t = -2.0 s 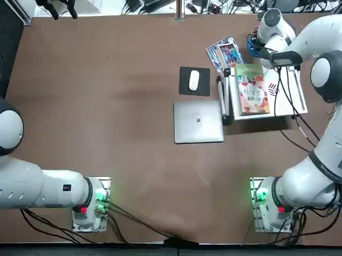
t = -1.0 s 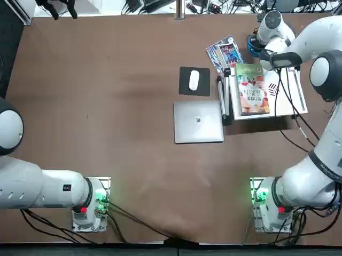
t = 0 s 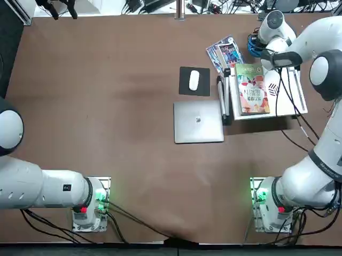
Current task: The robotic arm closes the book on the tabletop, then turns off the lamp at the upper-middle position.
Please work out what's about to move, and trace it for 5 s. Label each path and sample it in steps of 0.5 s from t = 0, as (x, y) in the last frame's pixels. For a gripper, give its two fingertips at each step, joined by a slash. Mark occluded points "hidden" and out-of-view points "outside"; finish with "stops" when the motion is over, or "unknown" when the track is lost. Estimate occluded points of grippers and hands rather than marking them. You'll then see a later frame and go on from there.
right gripper: (260, 47)/(263, 47) (259, 47)/(263, 47) (259, 48)/(262, 48) (259, 49)/(262, 49) (258, 50)/(261, 50) (255, 47)/(259, 47) (253, 44)/(262, 44) (252, 41)/(266, 41) (254, 38)/(271, 38) (264, 36)/(282, 36) (276, 31)/(295, 32)

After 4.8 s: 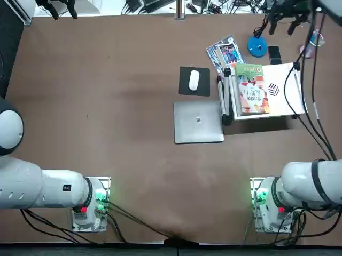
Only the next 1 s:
right gripper: (271, 34)/(290, 35) (281, 29)/(300, 29) (290, 24)/(311, 24)

